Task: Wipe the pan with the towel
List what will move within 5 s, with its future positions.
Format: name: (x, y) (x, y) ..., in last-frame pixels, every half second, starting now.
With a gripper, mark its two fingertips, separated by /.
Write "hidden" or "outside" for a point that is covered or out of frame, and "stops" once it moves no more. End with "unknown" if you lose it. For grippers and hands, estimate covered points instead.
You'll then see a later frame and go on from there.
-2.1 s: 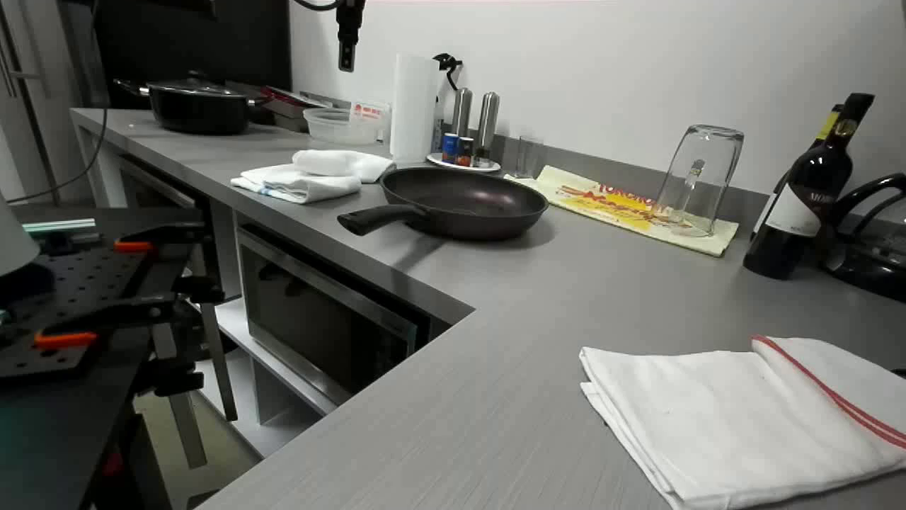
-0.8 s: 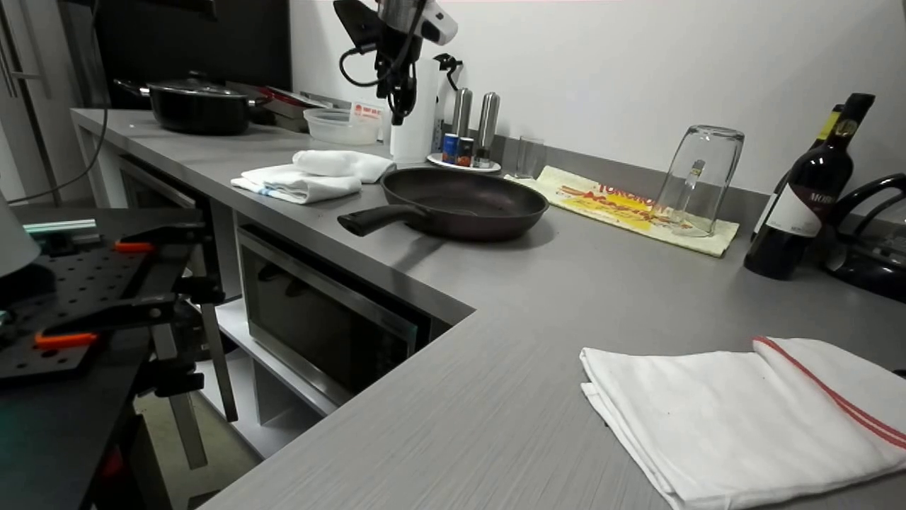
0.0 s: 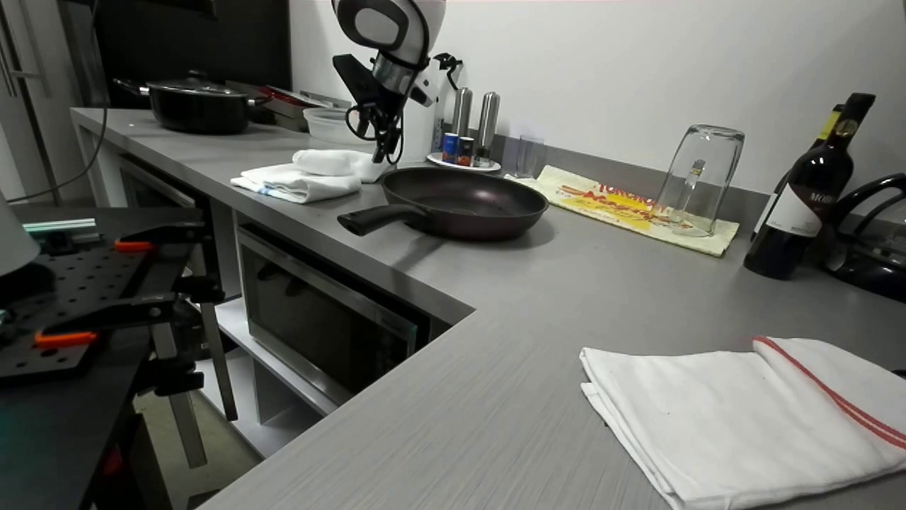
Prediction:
white towel with blue stripes: (344, 166) (344, 166) (343, 166) (345, 166) (379, 169) (413, 172) (440, 181) (458, 193) (478, 196) (489, 199) (494, 202)
gripper: (375, 163)/(360, 138) (361, 171)/(348, 146) (353, 177)/(345, 158) (354, 171)/(352, 166) (389, 125)/(387, 122) (435, 132)/(431, 131) (451, 187)/(446, 187) (480, 192)/(475, 193) (507, 194)/(502, 196) (498, 210)/(493, 212) (510, 216)/(505, 219)

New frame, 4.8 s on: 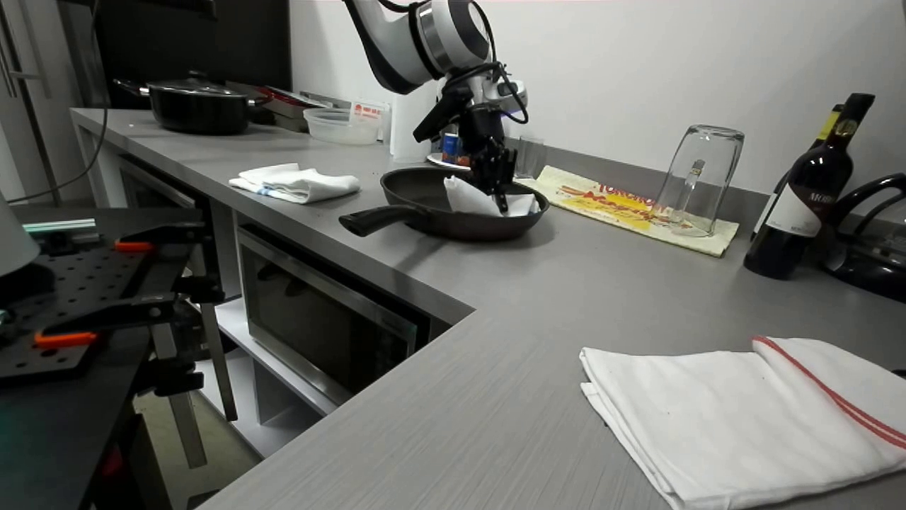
white towel with blue stripes: (490, 201) (499, 204) (494, 205) (463, 199) (440, 191) (433, 187) (428, 178) (401, 168) (367, 157) (348, 159) (349, 162)
gripper: (503, 216)/(499, 218) (517, 219)/(512, 221) (503, 224)/(499, 226) (471, 212)/(468, 211) (440, 197)/(439, 196) (437, 195)/(437, 193) (430, 185)/(431, 182) (432, 151)/(432, 148) (392, 134)/(391, 132) (352, 165)/(349, 164) (360, 162)/(354, 159)

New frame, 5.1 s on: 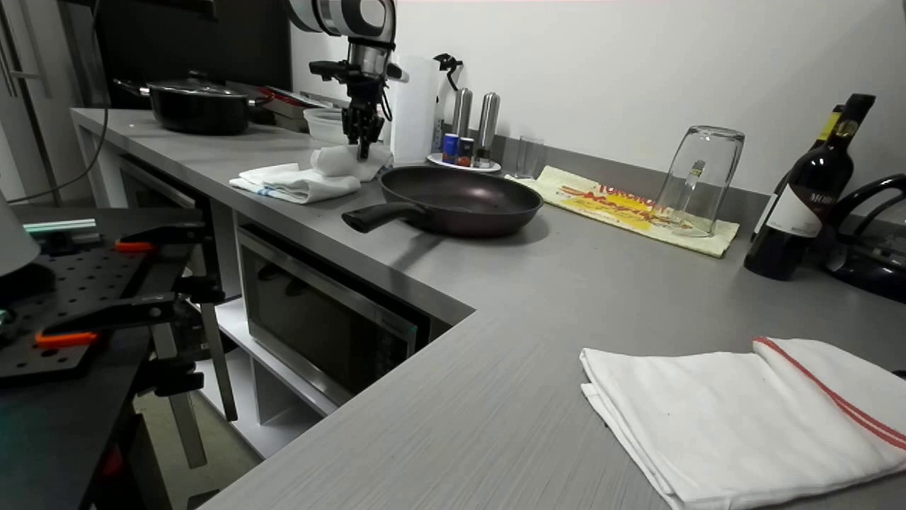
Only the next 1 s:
gripper: (362, 160)/(353, 156) (358, 127)/(339, 113) (353, 84)/(330, 65)

